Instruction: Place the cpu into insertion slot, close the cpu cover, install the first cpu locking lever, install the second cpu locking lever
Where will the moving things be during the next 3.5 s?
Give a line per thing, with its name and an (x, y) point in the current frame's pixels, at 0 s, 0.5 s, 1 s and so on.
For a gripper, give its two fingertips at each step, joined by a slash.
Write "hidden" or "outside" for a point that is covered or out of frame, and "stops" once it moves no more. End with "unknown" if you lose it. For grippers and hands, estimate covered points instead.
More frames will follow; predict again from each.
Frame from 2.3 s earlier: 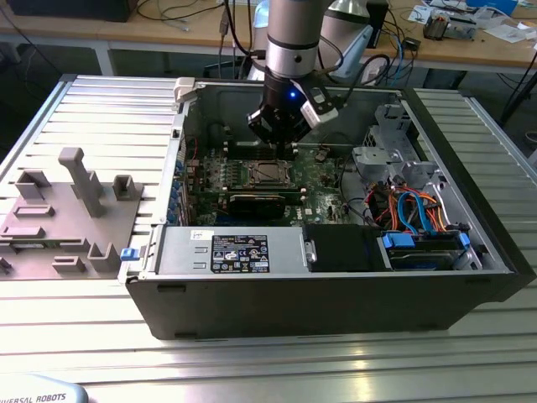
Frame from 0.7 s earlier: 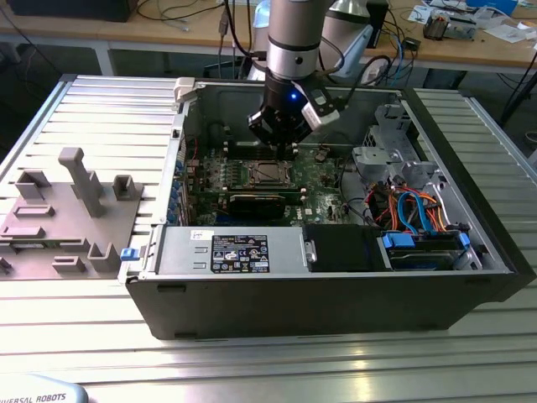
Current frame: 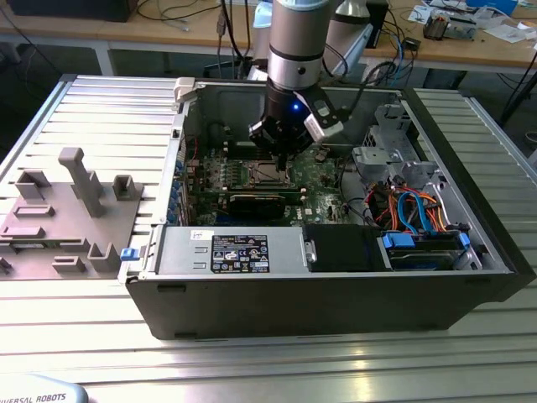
metal cpu locking lever: (280, 175) (280, 175) (280, 175) (276, 177) (272, 179) (270, 181) (268, 183) (265, 185)
gripper: (280, 168)/(280, 168) (281, 172)/(281, 172) (281, 175)/(281, 175) (277, 178)/(277, 178) (267, 181)/(266, 181) (260, 183)/(259, 183) (254, 183)/(253, 183) (251, 183)/(251, 183)

